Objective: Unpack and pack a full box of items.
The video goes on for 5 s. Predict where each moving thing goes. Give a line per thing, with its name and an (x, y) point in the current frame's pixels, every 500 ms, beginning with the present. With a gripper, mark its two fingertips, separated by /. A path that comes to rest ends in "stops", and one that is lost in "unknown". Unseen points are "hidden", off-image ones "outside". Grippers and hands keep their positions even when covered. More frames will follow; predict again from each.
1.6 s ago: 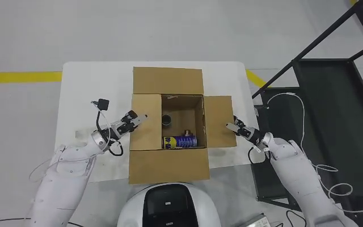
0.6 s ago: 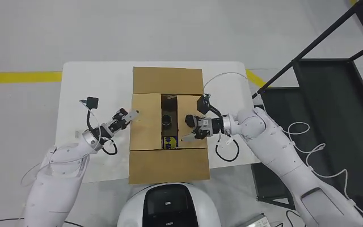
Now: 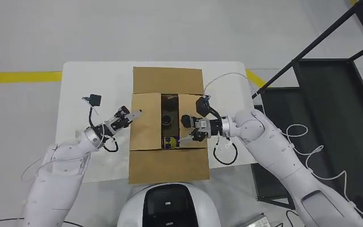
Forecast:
robot's left gripper: (131, 110)/(140, 112) (99, 94)/(95, 91) (99, 79)/(101, 70) (105, 67)/(113, 56) (109, 65)/(119, 53) (109, 65)/(119, 53) (109, 65)/(119, 53) (109, 65)/(119, 53) (116, 74)/(128, 65) (129, 79)/(141, 69) (136, 70)/(143, 62)
robot's right gripper: (180, 144)/(181, 120) (208, 159)/(203, 137) (211, 160)/(206, 138) (211, 160)/(206, 138) (213, 152)/(213, 138) (210, 174)/(212, 167) (207, 167)/(197, 163) (207, 152)/(196, 142) (202, 149)/(197, 134) (205, 146)/(199, 132) (205, 146)/(199, 132)

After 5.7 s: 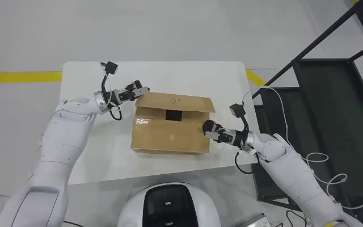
robot's left gripper: (144, 86)/(148, 90) (141, 95)/(146, 103) (138, 98)/(144, 107) (119, 91)/(118, 98) (116, 92)/(116, 99) (116, 92)/(116, 99) (118, 96)/(119, 101) (119, 125)/(113, 127) (124, 125)/(120, 128) (129, 130)/(121, 128) (124, 137)/(113, 127)
robot's right gripper: (206, 136)/(202, 125) (203, 125)/(202, 120) (200, 117)/(201, 121) (194, 116)/(198, 120) stops

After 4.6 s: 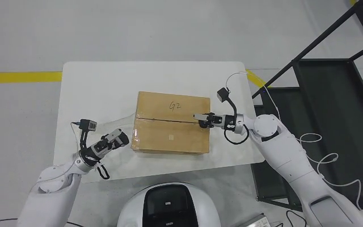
brown cardboard box: (171, 123) (171, 123) (171, 123) (171, 123) (172, 123) (173, 124) (177, 124) stops
clear packing tape strip: (107, 125) (107, 125) (107, 125) (105, 122) (113, 118) (127, 113) (136, 112) (144, 112) (151, 116) (155, 117) (156, 117)
robot's left gripper: (129, 134)/(119, 131) (126, 135)/(114, 125) (125, 128)/(112, 116) (117, 117)/(115, 116) (120, 111)/(120, 110) (142, 112)/(142, 112) (152, 116)/(152, 116) (152, 118)/(159, 113) (161, 120)/(171, 116) (163, 118)/(168, 116) (150, 119)/(159, 116)

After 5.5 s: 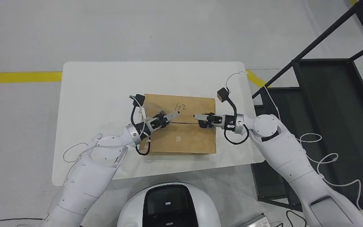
clear packing tape strip: (158, 116) (158, 117) (156, 118) (158, 119) (162, 119) (164, 119) (167, 119) (169, 119) stops
robot's left gripper: (167, 116)/(178, 113) (155, 111)/(157, 107) (133, 118)/(124, 115) (136, 115)/(133, 109) (144, 110)/(147, 104) (159, 112)/(165, 108) (186, 115)/(198, 111) (194, 115)/(207, 110) (196, 114)/(206, 109) (184, 107)/(185, 102) (174, 107)/(169, 104)
robot's right gripper: (194, 116)/(198, 120) (194, 116)/(198, 120) (194, 116)/(198, 120) (197, 116)/(198, 121) (232, 116)/(219, 121) (234, 116)/(220, 122) (241, 116)/(226, 121) (267, 115)/(244, 118) (276, 116)/(249, 119) (260, 112)/(237, 117) (235, 115)/(221, 123)

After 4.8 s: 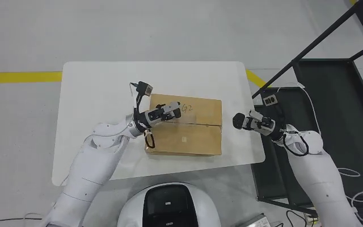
robot's left gripper: (182, 108)/(178, 104) (144, 107)/(134, 108) (105, 110)/(86, 110) (105, 110)/(87, 110) (105, 110)/(87, 110) (85, 109)/(64, 108) (81, 110)/(59, 108) stops
robot's right gripper: (252, 112)/(232, 118) (212, 116)/(205, 124) (182, 122)/(182, 129) (148, 117)/(158, 126) (139, 110)/(153, 121) (146, 111)/(160, 121) (159, 108)/(173, 119) (175, 106)/(188, 118) (191, 103)/(202, 118) (211, 101)/(219, 118) (227, 99)/(229, 115)

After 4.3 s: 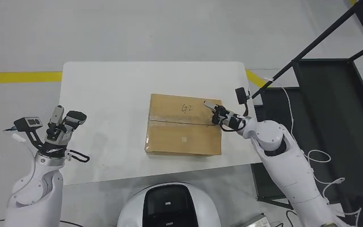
robot's right gripper: (204, 101)/(213, 117) (221, 100)/(226, 118) (230, 97)/(230, 110) (184, 100)/(189, 110) (145, 113)/(159, 121) (137, 111)/(152, 119) (151, 109)/(165, 121) (166, 108)/(178, 121) (178, 106)/(187, 120) (190, 104)/(198, 119) (204, 102)/(209, 119)

